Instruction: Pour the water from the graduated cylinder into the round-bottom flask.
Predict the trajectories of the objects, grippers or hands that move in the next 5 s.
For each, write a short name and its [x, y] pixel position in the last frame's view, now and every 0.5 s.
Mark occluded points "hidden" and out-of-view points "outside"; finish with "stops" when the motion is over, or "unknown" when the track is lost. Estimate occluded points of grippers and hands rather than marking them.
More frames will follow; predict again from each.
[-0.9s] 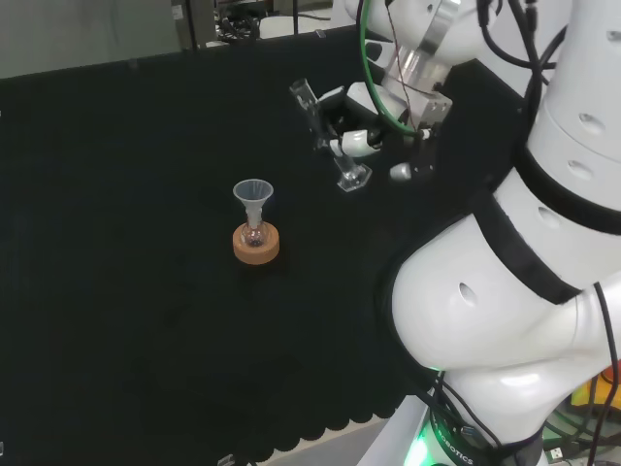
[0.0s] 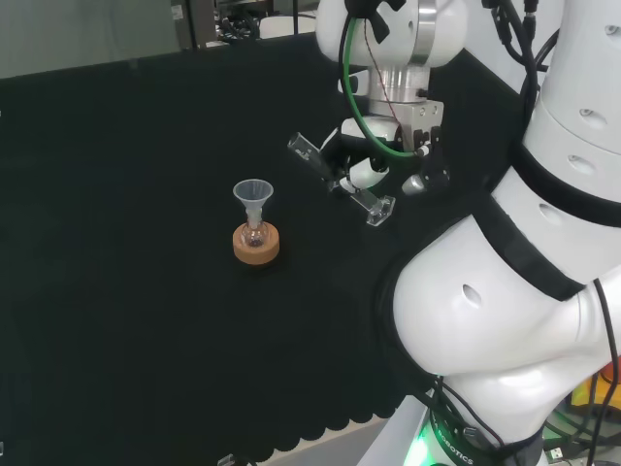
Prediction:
clear graduated cylinder: [339, 178] [330, 180] [329, 185] [328, 187] [324, 187] [320, 185] [319, 185] [320, 184] stops
robot's hand: [328, 187] [320, 186] [324, 195] [322, 200] [318, 201] [317, 198] [316, 198] [317, 197] [322, 196] stops

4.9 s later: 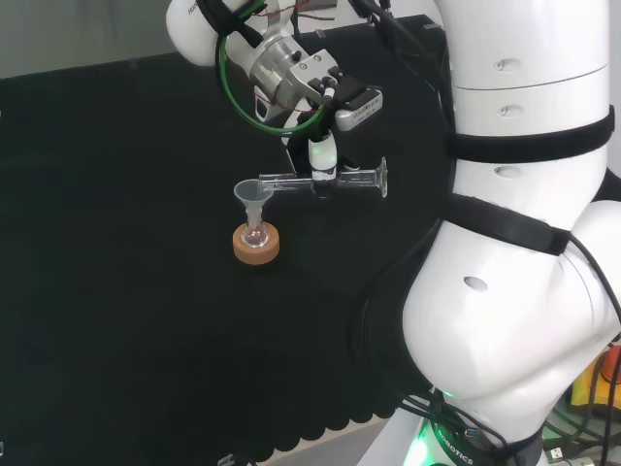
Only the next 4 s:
clear graduated cylinder: [323, 181] [324, 179] [325, 177] [323, 176] [322, 175] [319, 172] [316, 161] [316, 153] [318, 147]
robot's hand: [322, 193] [324, 192] [324, 190] [324, 190] [322, 189] [318, 185] [314, 174] [311, 166] [311, 158]

